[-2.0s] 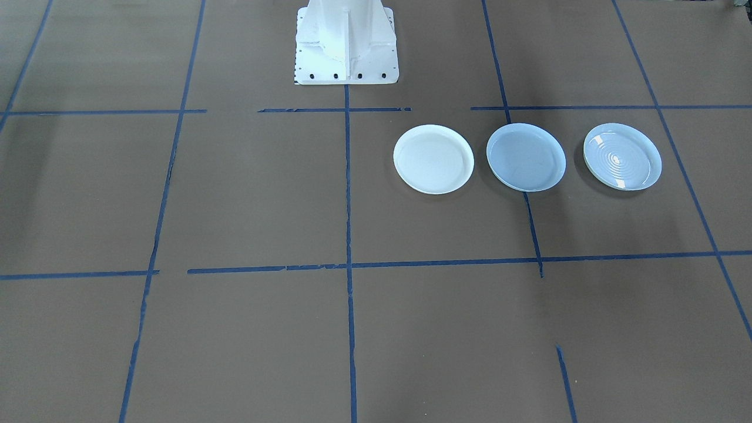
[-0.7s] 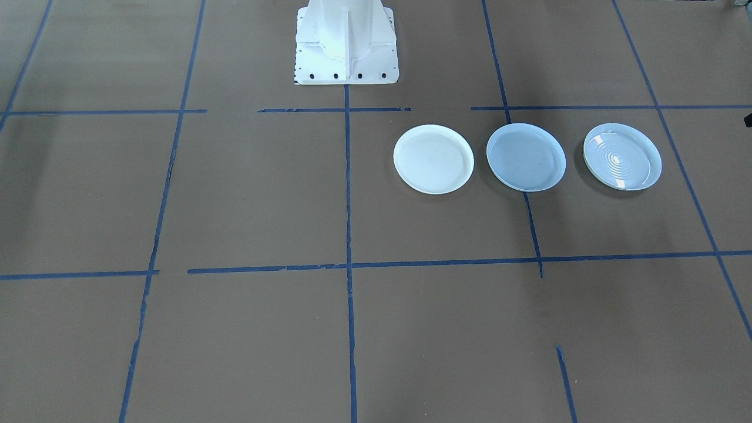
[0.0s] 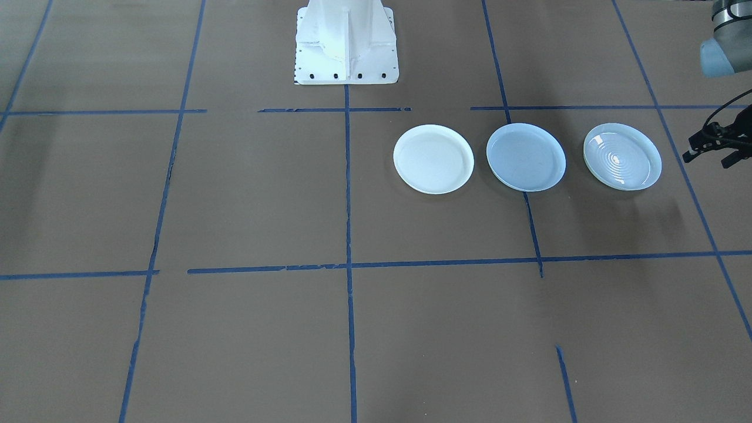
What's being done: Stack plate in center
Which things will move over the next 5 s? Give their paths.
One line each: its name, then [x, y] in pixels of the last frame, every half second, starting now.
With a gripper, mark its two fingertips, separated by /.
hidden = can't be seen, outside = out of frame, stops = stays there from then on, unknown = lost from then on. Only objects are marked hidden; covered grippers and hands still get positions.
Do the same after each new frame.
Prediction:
light blue plate: [623, 156] [623, 156] [623, 156] [622, 156] [617, 154] [603, 151] [586, 149] [563, 150] [540, 152] [530, 154] [528, 155]
black robot gripper: [684, 155]/[686, 162] [670, 157]/[673, 164] [657, 158]/[659, 165] [651, 158]/[653, 164] [648, 154]/[649, 159] [635, 146]/[637, 150] [618, 140]/[621, 145] [595, 142]/[597, 146] [571, 143]/[574, 148] [557, 137]/[559, 143] [547, 128]/[550, 135]

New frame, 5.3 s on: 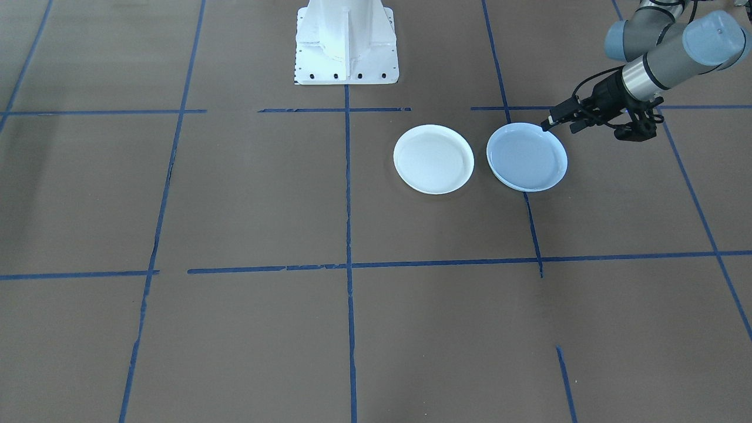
black robot gripper: [542, 123]/[545, 130] [508, 129]/[512, 136] [474, 135]/[478, 142] [441, 141]/[445, 148] [446, 138]/[450, 144] [451, 134]/[454, 139] [450, 130]/[455, 137] [449, 134]/[453, 141] [449, 137]/[452, 144] stops

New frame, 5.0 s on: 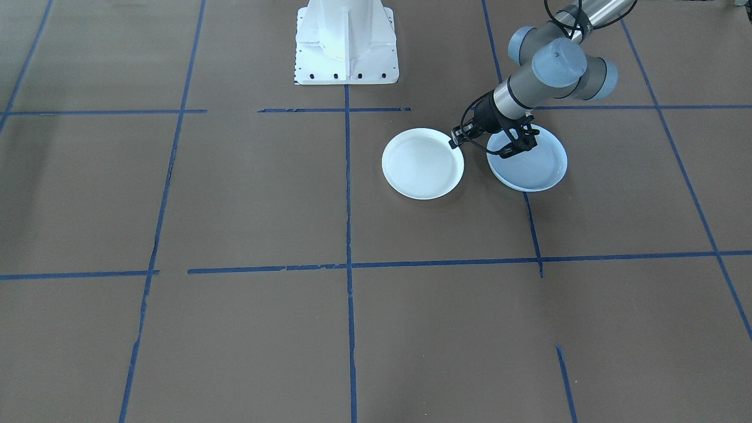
white plate: [423, 163] [459, 160] [495, 156] [530, 153] stops
black robot gripper: [450, 142]/[452, 147] [487, 142]/[490, 146] [524, 141]/[527, 146] [560, 141]/[563, 146] [558, 140]/[560, 146] [556, 139]/[558, 146] outside outside outside outside outside

